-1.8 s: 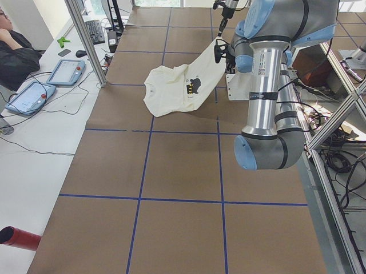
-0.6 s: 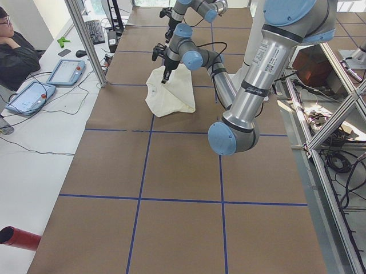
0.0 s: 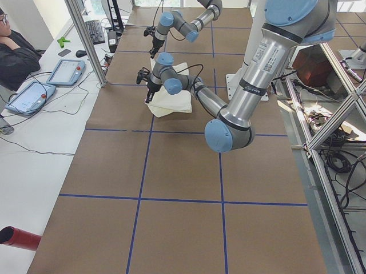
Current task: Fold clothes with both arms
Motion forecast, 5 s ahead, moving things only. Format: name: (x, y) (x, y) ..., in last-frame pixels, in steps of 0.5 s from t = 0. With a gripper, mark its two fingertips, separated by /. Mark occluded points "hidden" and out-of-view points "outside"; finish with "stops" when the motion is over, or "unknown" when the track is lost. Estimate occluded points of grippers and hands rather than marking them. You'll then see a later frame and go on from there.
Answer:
robot's left gripper: (147, 102)/(147, 102) (149, 107)/(149, 106) (150, 107)/(152, 101) (160, 105)/(165, 94) (178, 108)/(182, 97) (185, 111)/(187, 104) (188, 113)/(190, 107) (191, 112)/(193, 107) (192, 113)/(194, 108) (192, 112)/(193, 109) (188, 110)/(188, 110)
robot's right gripper: (152, 58)/(152, 58) (152, 61)/(152, 61) (151, 62)/(153, 59) (153, 59)/(156, 53) stops

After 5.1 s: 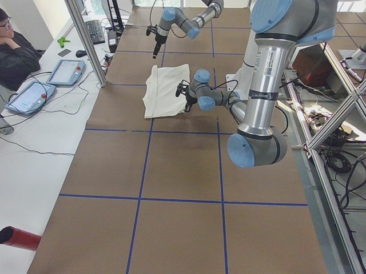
cream T-shirt: (167, 92) (160, 95) (153, 98) (146, 100) (145, 101) (145, 102) (145, 102) (145, 102) (148, 99) (153, 94) (158, 89)
robot's left gripper: (185, 111)/(185, 111) (166, 120)/(166, 119) (136, 122)/(137, 122) (117, 119)/(118, 118) (124, 113)/(130, 106) (128, 114)/(135, 103) (129, 115)/(136, 104) stops
robot's right gripper: (154, 59)/(157, 52) (154, 59)/(157, 52) (154, 59)/(157, 52) (154, 58)/(157, 52) (151, 63)/(155, 57) (146, 76)/(150, 72) (150, 83)/(154, 79) (152, 85)/(155, 82) (153, 85)/(155, 83) (156, 81)/(156, 81) (170, 73)/(170, 73)

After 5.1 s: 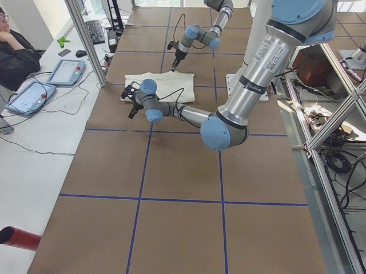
robot's left gripper: (131, 117)/(138, 106) (131, 116)/(139, 105) (136, 116)/(144, 105) (142, 121)/(150, 110) (143, 125)/(151, 113) stops
robot's right gripper: (172, 71)/(172, 71) (176, 69)/(177, 67) (180, 66)/(181, 60) (186, 70)/(186, 64) (192, 74)/(189, 65) (194, 75)/(191, 69) (196, 75)/(193, 71) (196, 76)/(194, 73) (194, 74)/(193, 74) (192, 70)/(192, 70) (196, 69)/(196, 69)

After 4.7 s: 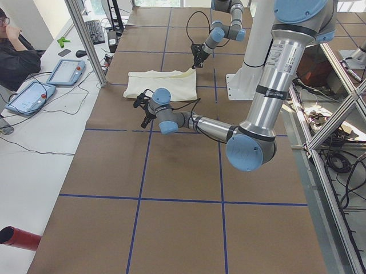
robot's right gripper: (193, 69)/(193, 69) (198, 69)/(198, 69) (197, 70)/(197, 66) (191, 69)/(189, 60) (190, 72)/(188, 63) (190, 72)/(188, 63) (188, 70)/(186, 61) (186, 66)/(183, 56) (180, 62)/(178, 53) (171, 63)/(170, 54) (162, 64)/(162, 56)

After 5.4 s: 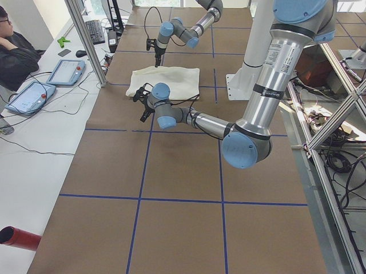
robot's left gripper: (143, 119)/(151, 108) (143, 119)/(151, 107) (143, 118)/(151, 107) (143, 117)/(151, 106) (143, 116)/(151, 105) (145, 111)/(152, 99) (167, 103)/(170, 90) (186, 99)/(184, 86) (195, 96)/(191, 86) (196, 97)/(194, 88) (197, 101)/(194, 91)
robot's right gripper: (156, 67)/(156, 58) (162, 71)/(161, 62) (163, 70)/(161, 61) (162, 66)/(159, 57) (158, 61)/(156, 52) (164, 57)/(164, 51) (176, 50)/(178, 49) (177, 52)/(181, 53) stops

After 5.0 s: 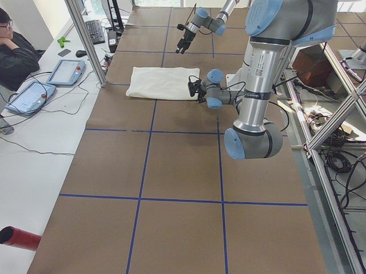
robot's right gripper: (177, 54)/(181, 54) (177, 54)/(181, 54) (177, 54)/(181, 54) (177, 54)/(182, 55) (179, 59)/(185, 59) (184, 67)/(191, 66) (191, 73)/(198, 70) (190, 76)/(197, 73) (188, 77)/(195, 74) (187, 77)/(194, 74) (189, 77)/(191, 76)

